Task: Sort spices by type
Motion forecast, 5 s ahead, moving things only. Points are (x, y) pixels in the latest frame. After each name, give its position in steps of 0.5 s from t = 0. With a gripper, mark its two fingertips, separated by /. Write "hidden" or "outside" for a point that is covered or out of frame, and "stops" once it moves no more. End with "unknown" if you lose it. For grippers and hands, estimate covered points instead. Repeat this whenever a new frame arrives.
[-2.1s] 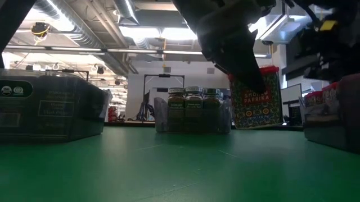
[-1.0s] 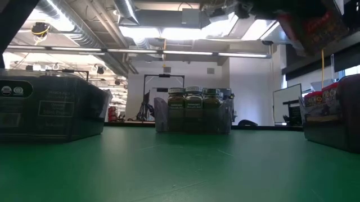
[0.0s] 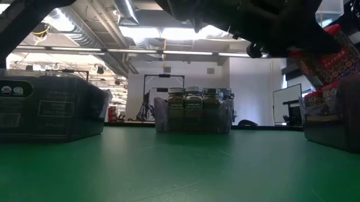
red smoked paprika tin: (327, 59) (327, 72) (327, 84) (327, 88) (327, 90) (327, 90) (329, 91) (330, 92) (331, 93) (333, 93) (337, 93)
robot's left gripper: (320, 52)/(340, 46) (316, 66)/(331, 62) (323, 78)/(339, 74) (320, 79)/(341, 74) (319, 55)/(342, 45) (309, 54)/(324, 48) (330, 50)/(331, 50) (335, 26)/(336, 25) (284, 80)/(284, 80) (294, 106)/(295, 107) (308, 91)/(308, 90)

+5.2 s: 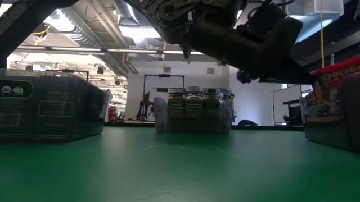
red smoked paprika tin: (339, 93) (340, 97) (342, 102) (342, 105) stops
robot's left gripper: (313, 80)/(313, 80) (322, 68)/(323, 68) (317, 79)/(318, 78) (317, 77)/(318, 77) (318, 70)/(319, 70) (287, 46)/(287, 46) (200, 45)/(200, 45) (154, 44)/(154, 44) (124, 47)/(124, 47) (111, 47)/(111, 46) (106, 55)/(106, 54)
robot's right gripper: outside outside outside (359, 84)/(359, 84) (359, 69)/(359, 70) (342, 43)/(342, 43) (283, 41)/(283, 41) (268, 39)/(268, 39) (278, 42)/(278, 43) (286, 42)/(286, 42) (283, 58)/(283, 58)

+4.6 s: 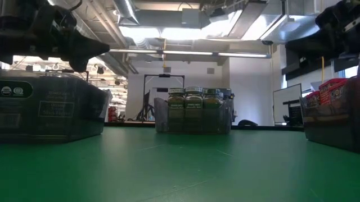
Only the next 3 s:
robot's left gripper: (110, 47)/(110, 47) (105, 60)/(105, 60) (96, 49)/(96, 49) stops
robot's right gripper: (286, 45)/(285, 45) (283, 59)/(283, 59) stops

